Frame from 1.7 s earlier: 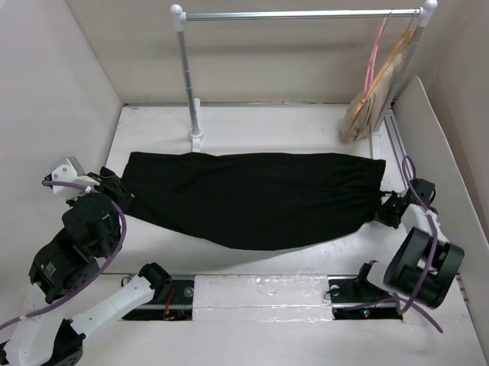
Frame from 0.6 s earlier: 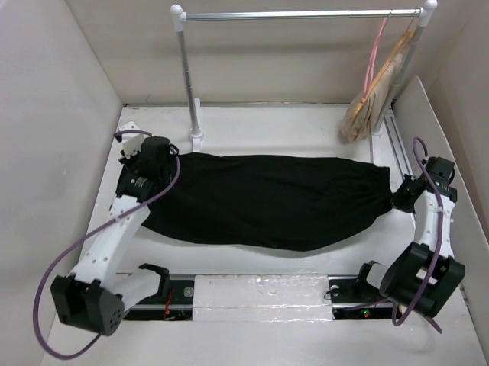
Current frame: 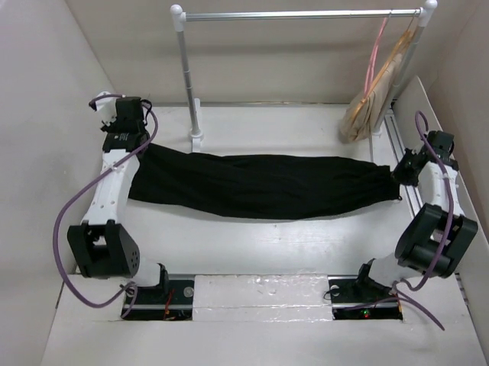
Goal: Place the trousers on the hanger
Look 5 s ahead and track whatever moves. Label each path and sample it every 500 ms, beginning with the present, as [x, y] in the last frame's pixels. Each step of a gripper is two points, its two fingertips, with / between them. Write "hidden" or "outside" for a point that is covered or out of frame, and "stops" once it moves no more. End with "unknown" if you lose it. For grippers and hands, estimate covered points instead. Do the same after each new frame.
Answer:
black trousers: [260, 184] [258, 178] [257, 172] [257, 170] [257, 170] [257, 170] [256, 173] [256, 174] [256, 174] [257, 175] [264, 190]
robot's left gripper: [124, 136]/[125, 135] [123, 134]/[125, 133] [122, 143]/[143, 130] [115, 179]/[121, 169] [132, 177]/[137, 167] [134, 164]/[135, 162] [117, 154]/[118, 152] [121, 185]/[123, 183] [118, 176]/[134, 160] [176, 185]/[190, 175] [151, 200]/[160, 185]
robot's right gripper: [391, 178]/[391, 178] [390, 151]/[390, 151] [377, 146]/[395, 154] [323, 169]/[323, 169] [297, 198]/[298, 198] [296, 206]/[298, 205] [305, 201]/[307, 200] [315, 197]/[319, 196] [339, 185]/[359, 190] [356, 191]/[359, 194] [368, 219]/[368, 219]

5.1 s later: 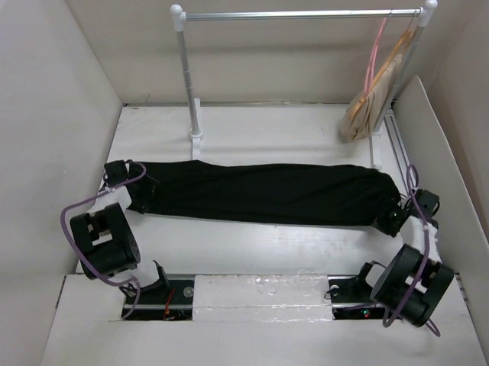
black trousers: [265, 193] [263, 201] [263, 203] [263, 203] [286, 198] [284, 205] [257, 214] [241, 217] [235, 218] stops
robot's left gripper: [151, 204]/[160, 188] [144, 210]/[155, 193] [192, 182]/[210, 172] [207, 203]/[226, 197] [201, 209]/[219, 201] [250, 221]/[271, 218] [171, 135]/[193, 121] [148, 127]/[175, 112] [195, 210]/[210, 204] [229, 185]/[231, 185] [267, 194]/[272, 195]
robot's right gripper: [371, 222]/[371, 222] [360, 214]/[380, 226] [376, 208]/[396, 224] [381, 205]/[395, 224] [404, 198]/[405, 199] [395, 155]/[396, 155] [272, 157]/[273, 157] [182, 233]/[200, 215] [277, 205]/[277, 205] [368, 64]/[383, 61] [364, 70]/[379, 71]

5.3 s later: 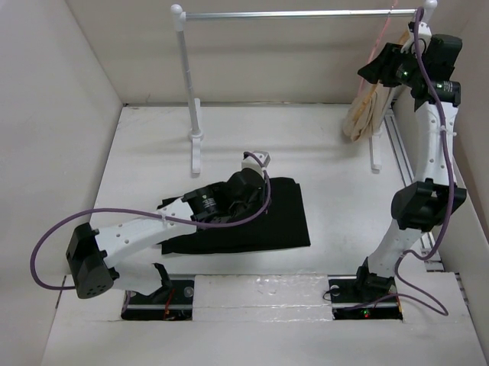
pink hanger: [375, 49] [371, 50] [358, 43] [353, 48] [350, 73] [342, 106] [341, 129] [338, 128] [319, 139] [316, 146] [313, 139]
robot's left gripper: [265, 199]/[270, 200] [262, 203]/[268, 204] [261, 202]/[268, 203] [271, 165]/[288, 167] [285, 148]/[307, 151] [309, 118]/[335, 119] [317, 139]/[334, 138] [285, 145]/[303, 139] [307, 138]/[323, 132] [310, 143]/[319, 141] [315, 149]/[317, 148]
robot's right gripper: [359, 71]/[371, 72] [349, 67]/[358, 69] [348, 71]/[348, 72] [364, 71]/[365, 71] [362, 96]/[362, 96] [344, 130]/[345, 130] [344, 155]/[345, 155] [345, 147]/[346, 146] [327, 156]/[328, 156] [319, 163]/[319, 163] [309, 179]/[324, 170]

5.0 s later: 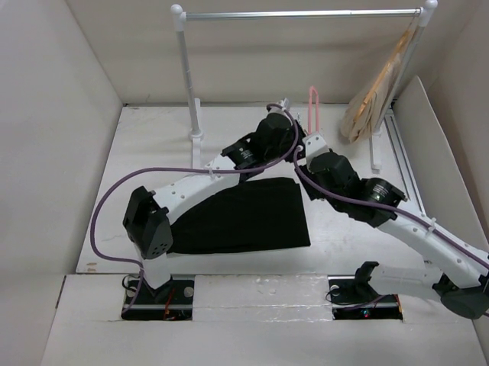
pink hanger: [313, 139] [302, 179] [300, 175] [296, 176] [296, 182] [300, 178] [309, 184] [312, 185] [314, 186] [317, 174] [318, 175]
robot's left gripper: [315, 149]/[317, 148] [301, 182]/[303, 181] [299, 179]/[300, 178] [295, 179]/[297, 178] [295, 186]/[296, 185] [294, 191]/[301, 189] [303, 194]/[310, 193] [300, 196]/[311, 194] [299, 204]/[313, 203] [280, 187]/[305, 186] [276, 187]/[291, 186]
robot's right gripper: [309, 179]/[324, 170] [319, 198]/[337, 190] [304, 201]/[313, 197] [304, 194]/[317, 188] [290, 203]/[297, 199] [296, 198]/[297, 197] [301, 203]/[302, 203] [309, 205]/[310, 205] [311, 206]/[312, 206] [313, 194]/[315, 194] [316, 196]/[317, 196]

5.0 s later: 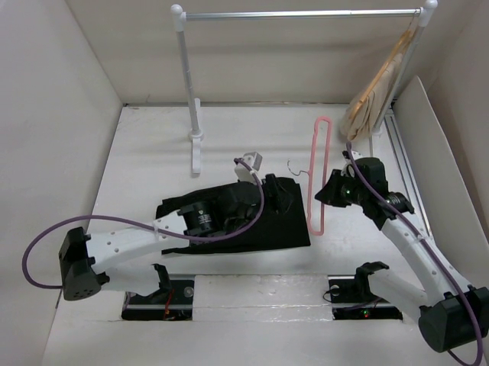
black trousers: [235, 218] [235, 218] [235, 218] [235, 218] [235, 218] [235, 218] [235, 218] [236, 218] [247, 217] [260, 215] [262, 213]
pink hanger: [318, 175] [315, 172] [312, 175] [307, 195] [310, 211] [305, 214] [304, 215] [302, 214] [288, 216] [270, 219] [263, 213]
robot's left gripper: [276, 195]/[292, 195] [294, 202]/[309, 202] [302, 205]/[310, 205] [304, 218]/[306, 218] [308, 235]/[310, 234] [303, 237]/[305, 236] [302, 236]/[304, 235] [302, 235]/[303, 234] [284, 237]/[286, 236] [260, 239]/[262, 238] [259, 229]/[261, 229]
robot's right gripper: [315, 196]/[317, 196] [311, 193]/[313, 193] [309, 193]/[311, 194] [311, 204]/[321, 205] [321, 207]/[321, 207] [304, 210]/[308, 209] [299, 213]/[304, 212] [296, 214]/[296, 214] [319, 205]/[319, 205] [329, 207]/[329, 207] [329, 209]/[329, 209]

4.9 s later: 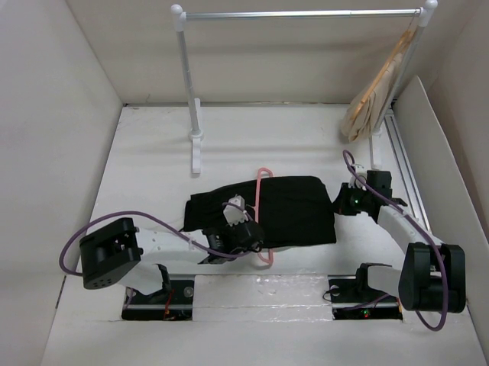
black trousers: [262, 214] [263, 211] [265, 213] [274, 213] [278, 213] [274, 203] [284, 181] [284, 155] [312, 118] [327, 97] [332, 84]
pink hanger: [263, 217] [264, 206] [263, 208] [276, 200] [283, 191] [283, 182] [285, 169] [283, 143] [309, 92] [325, 64] [333, 48]
robot's left gripper: [258, 235]/[260, 235] [258, 219]/[260, 218] [254, 226]/[256, 226] [271, 217]/[273, 217] [277, 210]/[279, 210] [276, 203]/[279, 203] [280, 205]/[282, 205] [270, 191]/[288, 191] [243, 173]/[269, 169] [226, 183]/[249, 177] [231, 188]/[257, 184]
robot's right gripper: [329, 208]/[329, 208] [329, 210]/[329, 210] [332, 212]/[332, 212] [328, 202]/[342, 201] [307, 179]/[317, 173] [275, 195]/[280, 194] [270, 189]/[271, 190] [267, 164]/[268, 164] [284, 88]/[284, 89] [304, 64]/[304, 66] [309, 48]/[309, 50]

